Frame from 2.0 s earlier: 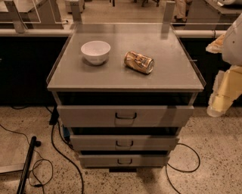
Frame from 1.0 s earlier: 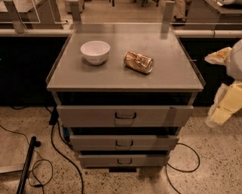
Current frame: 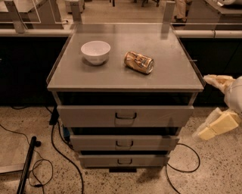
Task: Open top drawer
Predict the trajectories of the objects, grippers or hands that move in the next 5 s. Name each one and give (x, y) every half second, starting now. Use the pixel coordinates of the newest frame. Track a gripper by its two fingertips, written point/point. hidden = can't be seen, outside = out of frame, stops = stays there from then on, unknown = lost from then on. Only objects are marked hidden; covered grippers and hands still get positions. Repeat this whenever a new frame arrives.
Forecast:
white gripper with yellow fingers: (204, 77)/(195, 137) (192, 85)/(185, 141) (181, 93)/(174, 146) (172, 98)/(166, 148) (168, 98)/(161, 145) (164, 97)/(156, 142) (160, 100)/(152, 142) (157, 100)/(149, 141) (155, 100)/(145, 139) (154, 100)/(144, 137) (154, 101)/(143, 128)

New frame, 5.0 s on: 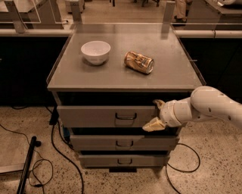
gray drawer with metal handle: (125, 115) (125, 119) (125, 123) (125, 126) (125, 129) (125, 130) (125, 130) (125, 130) (125, 130) (125, 131) (125, 134)
white gripper with yellow fingers: (154, 101)/(143, 128) (150, 108)/(146, 121) (149, 114)/(147, 123) (150, 119)/(147, 128) (151, 124)/(149, 133) (152, 127)/(150, 136) (152, 127)/(149, 135) (156, 123)/(151, 140) (166, 115)/(155, 152) (172, 122)/(162, 152) (172, 132)/(167, 145)

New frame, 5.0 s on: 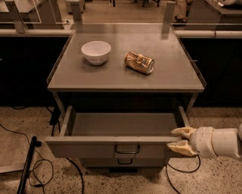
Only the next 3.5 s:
gray drawer with metal handle: (125, 134) (125, 136) (124, 139) stops
white gripper with yellow fingers: (172, 132)/(167, 145) (170, 136)/(167, 148) (171, 143)/(168, 153) (172, 149)/(170, 159) (172, 148)/(169, 158) (173, 147)/(170, 158) (179, 138)/(171, 167) (185, 129)/(173, 176)

